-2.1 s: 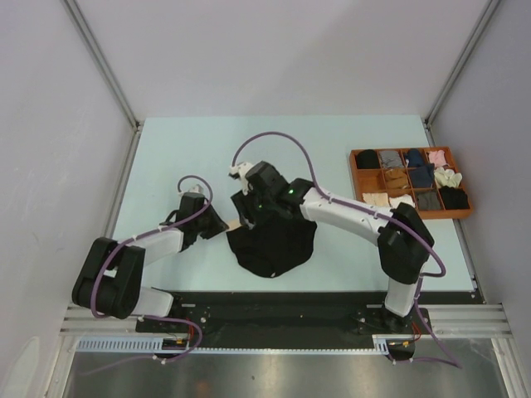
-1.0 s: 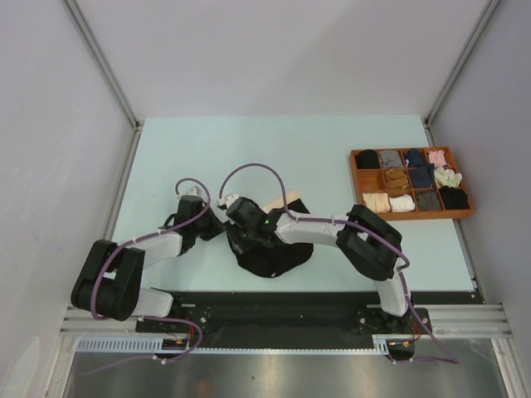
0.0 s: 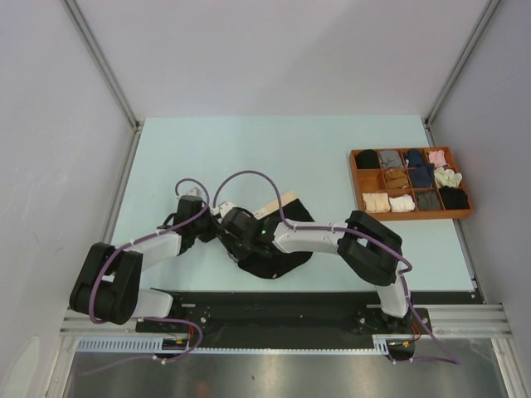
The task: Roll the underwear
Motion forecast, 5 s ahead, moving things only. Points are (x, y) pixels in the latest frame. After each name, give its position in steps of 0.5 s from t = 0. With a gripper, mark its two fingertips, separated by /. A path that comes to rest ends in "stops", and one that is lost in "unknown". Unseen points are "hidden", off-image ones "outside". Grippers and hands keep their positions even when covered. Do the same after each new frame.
black underwear with beige waistband: (272, 238) (271, 238) (268, 241) (265, 244) (272, 243) (275, 239) (278, 234) (280, 232) stops
robot's left gripper: (226, 230)/(226, 230) (225, 230)/(225, 230) (218, 232)/(218, 232) (214, 235)/(214, 235) (243, 210)/(243, 210) (268, 195)/(268, 195) (270, 199)/(270, 199) (257, 192)/(278, 188) (243, 215)/(264, 211) (244, 218)/(259, 214) (241, 218)/(259, 213)
robot's right gripper: (231, 255)/(238, 249) (231, 262)/(237, 256) (233, 262)/(233, 262) (234, 256)/(234, 256) (263, 237)/(263, 237) (288, 223)/(288, 223) (293, 224)/(293, 224) (295, 228)/(295, 228) (295, 228)/(295, 228) (294, 224)/(294, 224) (295, 215)/(295, 215)

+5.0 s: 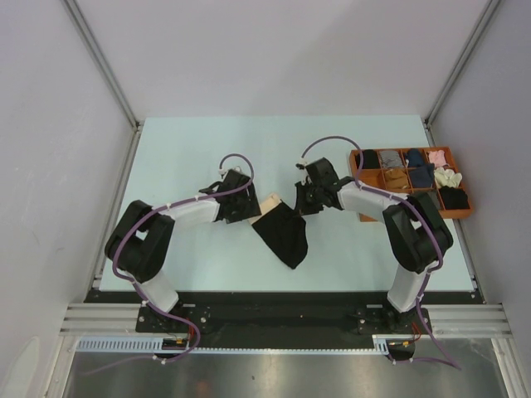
robot's left gripper: (241, 218)/(259, 213) (250, 217)/(259, 214) (251, 216)/(259, 214) (251, 216)/(259, 214) (251, 216)/(259, 214) (250, 217)/(259, 214) (250, 217)/(257, 215) (250, 217)/(257, 215) (249, 208)/(256, 205) (245, 200)/(261, 197) (243, 200)/(256, 197)
robot's right gripper: (295, 214)/(295, 214) (295, 212)/(302, 211) (279, 198)/(289, 194) (278, 203)/(283, 201) (277, 202)/(277, 202) (277, 200)/(277, 200) (275, 197)/(280, 194) (275, 195)/(286, 191) (295, 244)/(303, 241) (289, 226)/(301, 223) (278, 196)/(288, 194)

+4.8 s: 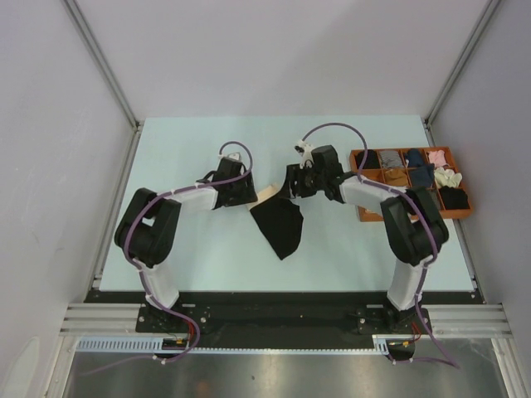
black underwear with beige waistband: (277, 221) (277, 221) (277, 221) (276, 221) (276, 221) (278, 219) (281, 215) (277, 215) (273, 216) (277, 219) (288, 227)
robot's left gripper: (240, 201)/(256, 198) (251, 208)/(261, 207) (249, 240)/(263, 239) (244, 181)/(264, 178) (253, 193)/(271, 190) (248, 217)/(267, 213) (264, 242)/(283, 242) (245, 212)/(268, 210) (246, 195)/(268, 194) (249, 205)/(269, 203) (266, 248)/(285, 248)
robot's right gripper: (280, 195)/(291, 193) (278, 193)/(289, 191) (289, 199)/(302, 196) (287, 246)/(300, 243) (288, 260)/(301, 257) (288, 250)/(302, 247) (326, 218)/(341, 217) (295, 225)/(308, 223) (288, 239)/(301, 238) (294, 227)/(307, 227) (302, 207)/(314, 208)

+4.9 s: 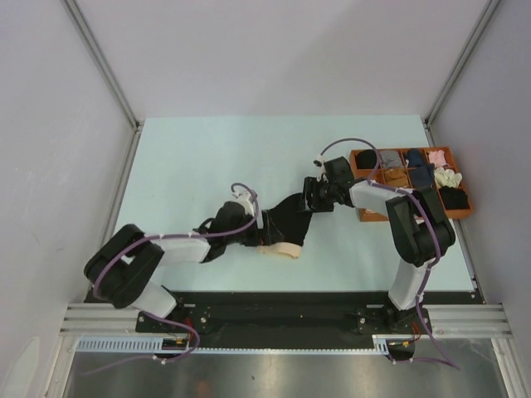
robot's left gripper: (264, 237)/(283, 236) (253, 248)/(273, 245) (256, 257)/(274, 253) (263, 258)/(276, 255) (265, 259)/(274, 257) (267, 259)/(276, 257) (262, 258)/(271, 256) (258, 257)/(266, 255) (268, 255)/(268, 255) (262, 257)/(262, 257) (262, 258)/(262, 258)
robot's right gripper: (299, 209)/(311, 210) (307, 211)/(320, 212) (304, 251)/(315, 253) (303, 256)/(313, 258) (304, 259)/(308, 260) (301, 260)/(305, 260) (300, 260)/(305, 260) (297, 258)/(306, 260) (298, 257)/(308, 258) (304, 246)/(310, 247) (297, 255)/(298, 255)

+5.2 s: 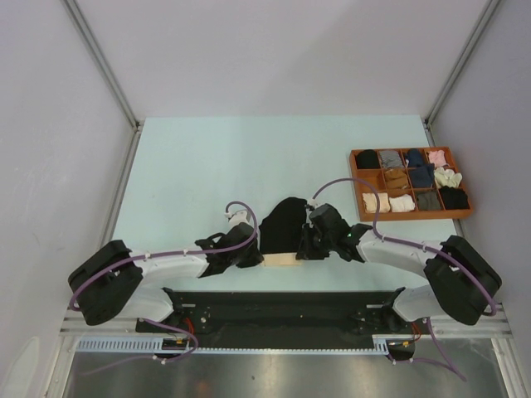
robot's left gripper: (262, 258)/(262, 258) (260, 258)/(260, 258) (260, 258)/(260, 258) (260, 258)/(260, 258) (259, 258)/(259, 258) (257, 257)/(257, 257) (264, 248)/(264, 248) (280, 246)/(280, 246) (293, 252)/(293, 252) (296, 255)/(296, 255) (296, 255)/(296, 255)
robot's right gripper: (297, 257)/(297, 257) (296, 260)/(297, 260) (298, 250)/(307, 251) (297, 258)/(305, 259) (297, 264)/(297, 264) (298, 263)/(298, 263) (297, 263)/(297, 263) (298, 263)/(298, 263) (303, 262)/(303, 262) (304, 261)/(309, 261) (305, 254)/(316, 256)

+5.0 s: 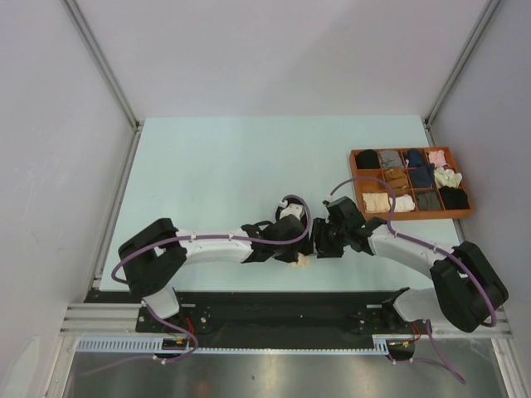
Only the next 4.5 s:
robot's left gripper: (296, 255)/(296, 255) (298, 257)/(302, 258) (292, 255)/(310, 260) (299, 251)/(317, 255) (303, 258)/(320, 263) (304, 259)/(321, 265) (303, 260)/(320, 266) (302, 261)/(320, 267) (274, 206)/(294, 206) (276, 222)/(294, 222)
robot's right gripper: (305, 254)/(316, 256) (306, 257)/(317, 259) (309, 255)/(322, 258) (313, 250)/(328, 253) (313, 250)/(329, 254) (306, 249)/(321, 253) (302, 255)/(317, 258) (308, 258)/(309, 258) stops

